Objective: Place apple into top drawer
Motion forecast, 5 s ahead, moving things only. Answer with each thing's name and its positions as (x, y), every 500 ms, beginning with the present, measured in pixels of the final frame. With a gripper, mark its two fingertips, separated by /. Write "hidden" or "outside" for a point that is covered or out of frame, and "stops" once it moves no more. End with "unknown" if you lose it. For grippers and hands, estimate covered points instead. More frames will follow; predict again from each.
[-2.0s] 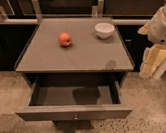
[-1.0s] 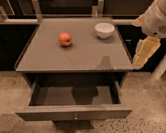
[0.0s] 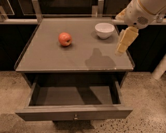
robot gripper: (118, 54)/(116, 18) (110, 51)/(109, 17) (102, 47)/(103, 16) (96, 44)/(97, 16) (93, 42)/(95, 15) (91, 40)/(93, 14) (86, 37)/(87, 12) (80, 35)/(81, 11) (74, 35)/(75, 13) (70, 36)/(71, 15) (70, 37)/(71, 17)

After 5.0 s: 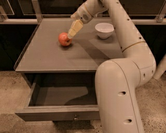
red apple: (65, 39) (65, 39) (65, 39) (65, 39) (64, 39) (64, 38) (66, 37) (68, 26) (76, 36) (87, 57) (98, 78)
robot gripper: (70, 37)/(71, 17) (67, 41)/(69, 21) (64, 45)/(67, 28) (62, 47)/(64, 33) (61, 46)/(64, 34) (62, 45)/(64, 34) (64, 44)/(66, 32) (64, 36)/(68, 22) (70, 46)/(76, 32) (79, 66)/(86, 52) (88, 86)/(95, 73)

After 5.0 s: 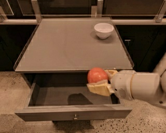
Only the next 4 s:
red apple: (98, 78) (97, 80) (97, 81) (98, 84) (99, 86) (99, 87) (99, 87) (97, 89) (93, 94)
robot gripper: (88, 86)/(95, 73) (87, 88)/(95, 76) (89, 88)/(95, 78) (90, 88)/(96, 81) (92, 90)/(97, 84) (92, 91)/(97, 85) (92, 91)/(97, 85) (90, 92)/(97, 86) (87, 94)/(99, 88)

